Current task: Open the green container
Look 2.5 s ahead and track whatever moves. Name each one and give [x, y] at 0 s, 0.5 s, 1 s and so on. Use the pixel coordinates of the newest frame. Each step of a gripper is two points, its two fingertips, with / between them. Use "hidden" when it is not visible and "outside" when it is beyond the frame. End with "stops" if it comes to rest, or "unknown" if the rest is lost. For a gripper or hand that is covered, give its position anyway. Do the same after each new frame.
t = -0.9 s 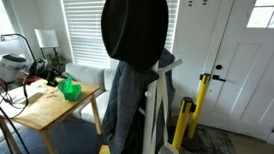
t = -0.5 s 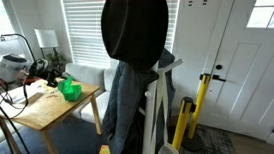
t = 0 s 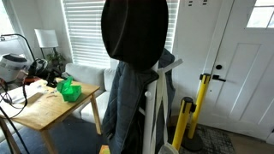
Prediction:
gripper: [66, 79]/[64, 87] [66, 80]/[62, 88] [65, 80]/[61, 89] [62, 74]/[57, 84] [60, 70]/[50, 79] [61, 70]/[47, 76]

